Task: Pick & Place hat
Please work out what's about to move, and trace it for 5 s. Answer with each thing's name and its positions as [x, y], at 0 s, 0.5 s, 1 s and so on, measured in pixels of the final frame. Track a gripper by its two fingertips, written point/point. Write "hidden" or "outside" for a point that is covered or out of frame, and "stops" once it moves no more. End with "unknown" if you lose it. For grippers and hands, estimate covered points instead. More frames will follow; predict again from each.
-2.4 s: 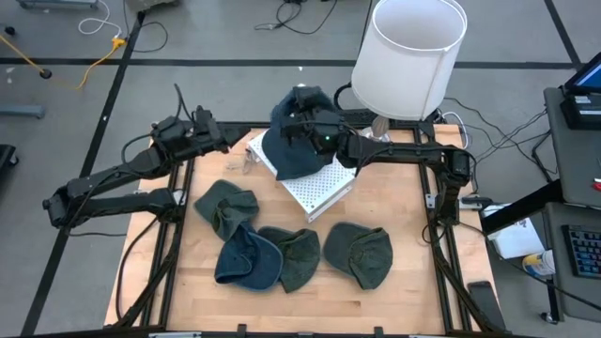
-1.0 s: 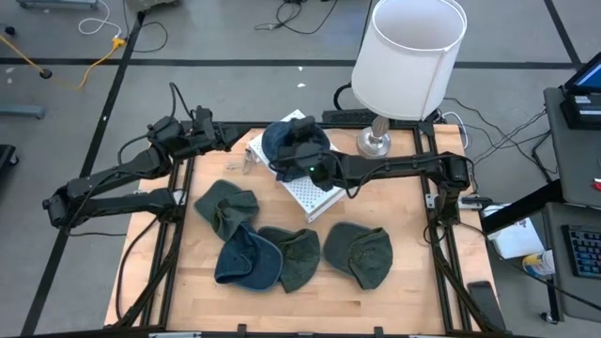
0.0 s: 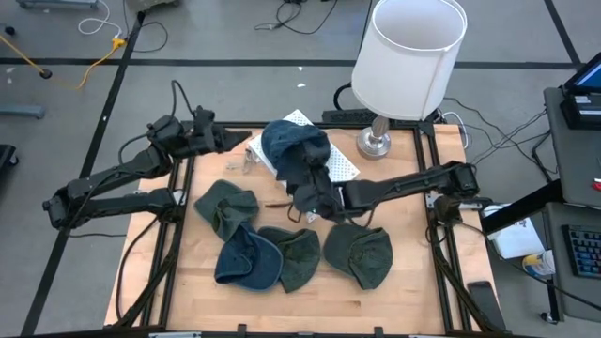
robot's left gripper: [251, 133]/[250, 132] [256, 156]/[255, 158] [257, 198]/[255, 201] [265, 250]/[259, 254] [260, 284]/[260, 280] [264, 292]/[263, 289] [274, 292]/[272, 289] [294, 298]/[295, 293] [286, 313]/[290, 311] [282, 336]/[287, 331] [277, 307]/[280, 304]
robot's right gripper: [304, 153]/[307, 141] [309, 196]/[318, 180] [323, 256]/[327, 235] [333, 294]/[331, 273] [327, 305]/[326, 283] [323, 308]/[322, 288] [326, 316]/[322, 295] [328, 318]/[322, 296] [328, 318]/[322, 296] [325, 313]/[321, 291] [325, 313]/[321, 291]

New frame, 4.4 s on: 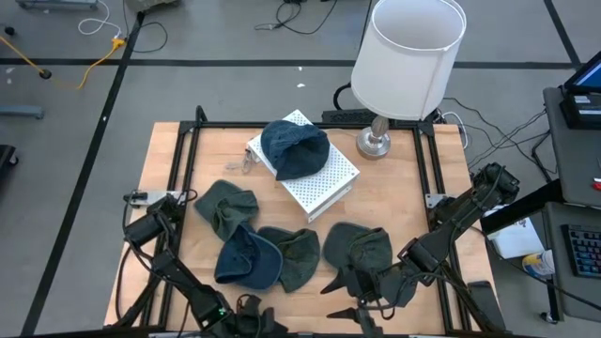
blue denim cap: [248, 259] [248, 259] [248, 259] [248, 256] [249, 248] [259, 239] [268, 232] [273, 230] [266, 207] [257, 187] [252, 179]
dark green cap: [226, 208] [226, 208] [226, 208] [227, 207] [229, 203] [231, 197] [236, 194] [238, 198] stops
robot's left gripper: [282, 336]/[287, 333] [277, 312]/[281, 308] [275, 300]/[280, 296] [268, 289]/[274, 286] [256, 271]/[263, 269] [261, 263]/[266, 261] [263, 261]/[264, 261] [264, 261]/[264, 261] [259, 243]/[259, 244] [254, 211]/[254, 212] [254, 200]/[255, 201]
robot's right gripper: [326, 316]/[322, 294] [325, 313]/[321, 291] [325, 313]/[321, 292] [325, 314]/[321, 292] [325, 314]/[321, 292] [326, 313]/[323, 293] [326, 321]/[320, 300] [322, 316]/[317, 296] [318, 282]/[320, 261] [312, 237]/[320, 217] [304, 215]/[312, 193]

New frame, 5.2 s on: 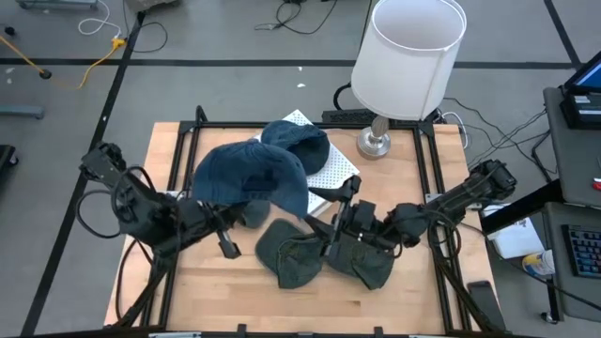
blue denim cap: [250, 176] [254, 174] [262, 171] [272, 171] [287, 185] [291, 207] [290, 210] [289, 210] [289, 213] [288, 214] [259, 191]
robot's left gripper: [252, 190]/[253, 191] [254, 187]/[254, 188] [265, 189]/[265, 189] [265, 193]/[266, 195] [236, 201]/[242, 211] [205, 177]/[209, 194] [216, 172]/[219, 193] [260, 182]/[260, 203] [262, 187]/[262, 205] [264, 198]/[264, 199] [262, 166]/[262, 167]
robot's right gripper: [300, 215]/[308, 193] [299, 211]/[309, 190] [301, 209]/[307, 191] [305, 197]/[306, 196] [326, 197]/[326, 197] [344, 202]/[344, 202] [337, 200]/[337, 200] [337, 200]/[337, 200] [337, 200]/[337, 200] [336, 209]/[336, 205] [342, 237]/[342, 224]

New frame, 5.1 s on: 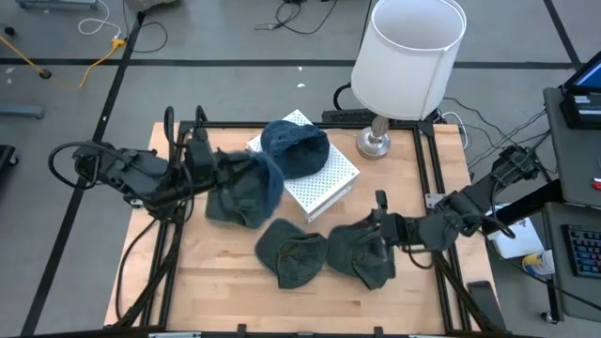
blue denim cap: [252, 186] [265, 130] [277, 116] [288, 111] [295, 124] [300, 137] [298, 138] [296, 140] stops
robot's left gripper: [260, 157]/[260, 157] [253, 103]/[254, 103] [263, 72]/[263, 72] [271, 81]/[272, 81] [288, 103]/[288, 103] [294, 116]/[294, 116] [294, 126]/[294, 126] [298, 135]/[301, 138] [298, 144]/[308, 155] [283, 179]/[291, 195] [249, 210]/[252, 228]
robot's right gripper: [346, 244]/[345, 230] [343, 241]/[342, 228] [336, 222]/[336, 209] [335, 219]/[335, 206] [337, 228]/[336, 215] [339, 234]/[338, 221] stops

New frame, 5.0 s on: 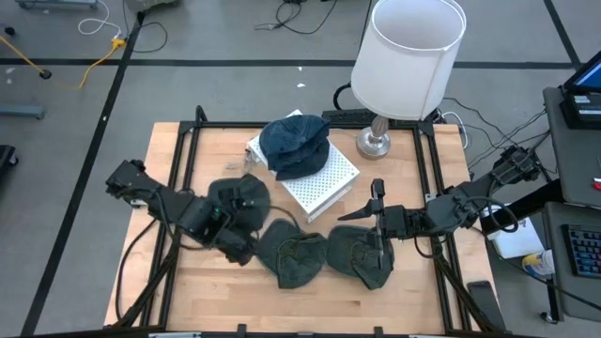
dark green cap: [238, 201] [238, 201] [238, 201] [238, 203] [235, 206] [233, 197] [233, 186] [232, 174] [258, 162] [290, 151] [312, 144]
robot's left gripper: [249, 210]/[252, 228] [235, 224]/[236, 239] [224, 219]/[225, 233] [227, 216]/[229, 227] [225, 225]/[225, 226] [228, 229]/[228, 230] [229, 232]/[228, 233] [223, 207]/[223, 208] [232, 182]/[232, 183] [277, 178]/[277, 179] [295, 177]/[295, 180]
robot's right gripper: [339, 233]/[338, 220] [339, 233]/[338, 220] [339, 233]/[338, 220] [336, 226]/[336, 214] [334, 220]/[334, 208] [329, 203]/[332, 192] [327, 220]/[328, 209] [336, 216]/[334, 208] [329, 188]/[326, 178] [335, 183]/[328, 171] [341, 187]/[336, 179]

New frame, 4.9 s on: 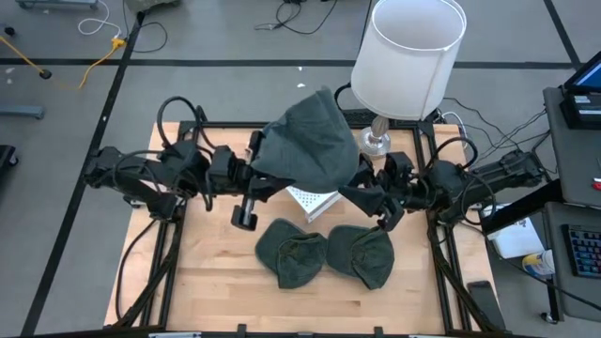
dark green cap: [308, 144] [328, 144] [336, 183] [334, 191] [331, 198] [327, 202] [326, 202] [324, 206] [288, 201] [291, 190] [306, 177]
robot's left gripper: [294, 178]/[294, 178] [299, 167]/[298, 177] [288, 178]/[280, 194] [292, 180]/[281, 196] [299, 196]/[285, 211] [285, 209]/[272, 216] [279, 210]/[277, 211] [279, 201]/[279, 201] [266, 178]/[266, 178] [272, 168]/[272, 168] [314, 162]/[314, 162]
robot's right gripper: [340, 188]/[334, 176] [357, 184]/[357, 184] [366, 213]/[366, 213] [365, 231]/[365, 231] [364, 228]/[364, 228] [361, 225]/[361, 225] [361, 225]/[361, 225] [363, 230]/[359, 222] [370, 259]/[363, 245] [367, 246]/[363, 232] [373, 239]/[368, 222]

